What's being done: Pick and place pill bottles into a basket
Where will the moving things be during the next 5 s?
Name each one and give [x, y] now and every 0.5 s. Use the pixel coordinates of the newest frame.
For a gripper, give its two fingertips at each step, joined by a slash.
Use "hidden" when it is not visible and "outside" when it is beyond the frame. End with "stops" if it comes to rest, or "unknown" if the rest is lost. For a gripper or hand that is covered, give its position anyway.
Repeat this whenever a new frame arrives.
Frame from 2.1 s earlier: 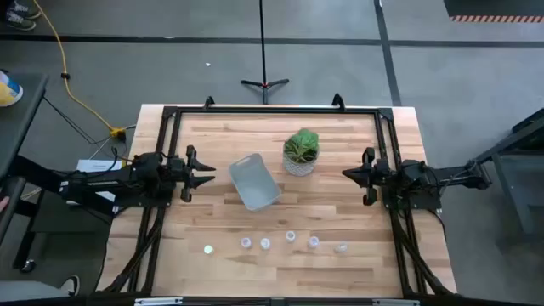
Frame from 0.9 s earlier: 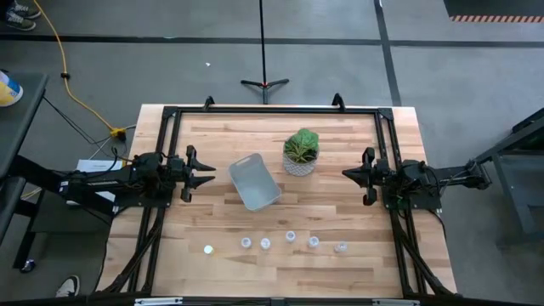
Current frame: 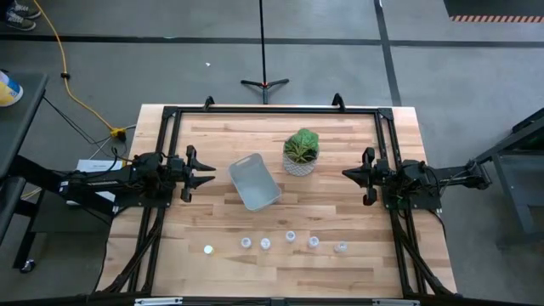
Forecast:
robot's left gripper: [215, 168]/[214, 177] [215, 168]/[214, 177] [215, 168]/[214, 177] [215, 167]/[214, 173] [214, 160]/[214, 166] stops
robot's right gripper: [342, 172]/[342, 172] [342, 172]/[342, 172] [342, 172]/[342, 172] [346, 168]/[346, 168] [364, 161]/[363, 160] [336, 177]/[333, 164] [323, 221]/[323, 207] [337, 251]/[339, 237] stops

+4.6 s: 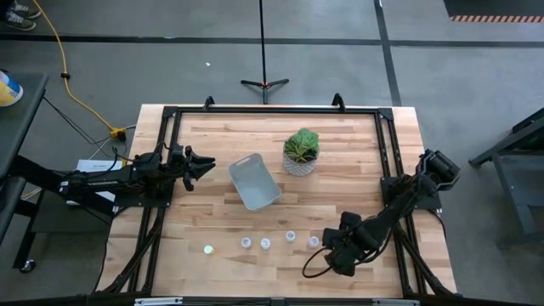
robot's right gripper: [338, 253]/[340, 239] [340, 253]/[341, 239] [339, 254]/[340, 239] [340, 256]/[342, 242] [339, 255]/[340, 245] [335, 254]/[337, 246] [305, 219]/[306, 210] [274, 187]/[276, 179] [273, 192]/[274, 184] [274, 196]/[275, 188] [274, 198]/[275, 187]

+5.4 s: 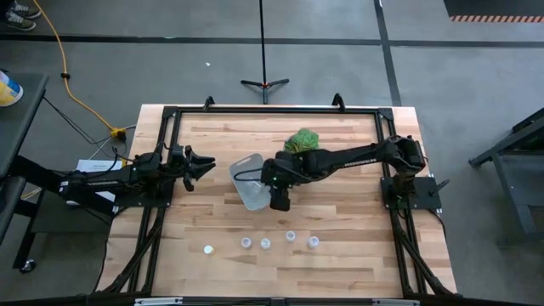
white-capped pill bottle: [313, 243] [313, 243] hidden hidden hidden hidden [269, 189] [267, 190] [265, 193] [261, 194] [258, 192]
robot's right gripper: [268, 192]/[269, 182] [296, 226]/[295, 218] [310, 249]/[309, 235] [313, 249]/[313, 235] [312, 248]/[312, 235] [309, 244]/[310, 236] [275, 196]/[275, 188] [271, 192]/[271, 185] [275, 196]/[274, 188] [275, 195]/[274, 186] [264, 206]/[262, 197]

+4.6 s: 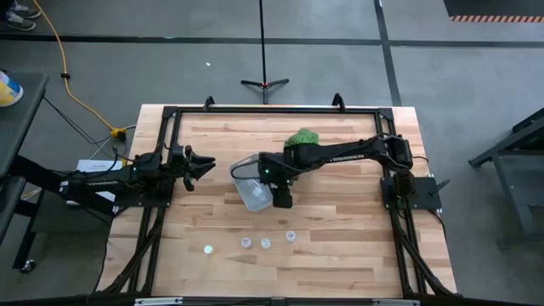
white-capped pill bottle: [260, 194] [258, 192] [255, 190] [255, 190] [255, 190] [255, 190] [255, 190] [253, 189] [250, 189] [247, 189] hidden
robot's right gripper: [272, 194]/[272, 184] [271, 216]/[268, 207] [286, 244]/[282, 229] [290, 243]/[288, 229] [288, 241]/[285, 227] [288, 239]/[286, 230] [263, 203]/[262, 194] [265, 192]/[264, 184] [266, 194]/[265, 184] [250, 186]/[249, 173] [248, 198]/[246, 183]

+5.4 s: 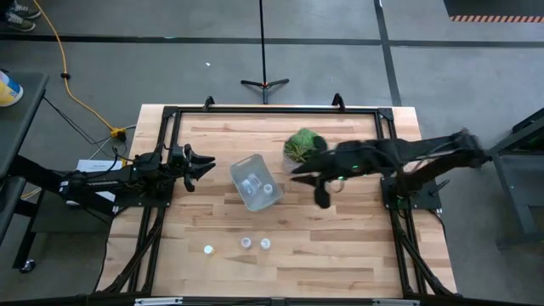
robot's left gripper: [214, 158]/[215, 164] [214, 158]/[215, 164] [212, 152]/[214, 158] [208, 145]/[209, 151] [179, 119]/[175, 128] [200, 130]/[199, 140] [213, 178]/[217, 186] [211, 217]/[212, 231] [214, 240]/[212, 257] stops
robot's right gripper: [291, 178]/[291, 173] [334, 168]/[334, 167] [347, 164]/[347, 164] [348, 159]/[348, 159] stops

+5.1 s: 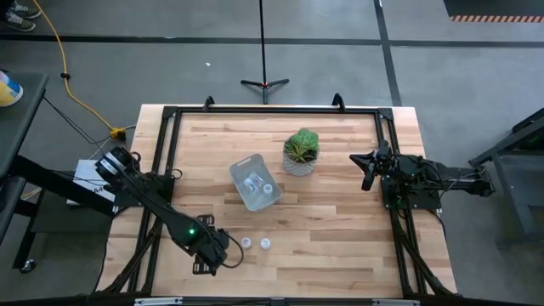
robot's left gripper: [212, 240]/[211, 256] [211, 243]/[210, 255] [206, 244]/[205, 254] [228, 205]/[227, 215] [249, 170]/[250, 179] [246, 161]/[248, 169] [245, 166]/[247, 174] [245, 164]/[247, 175] [253, 179]/[251, 192] [250, 227]/[241, 239] [252, 236]/[244, 248]

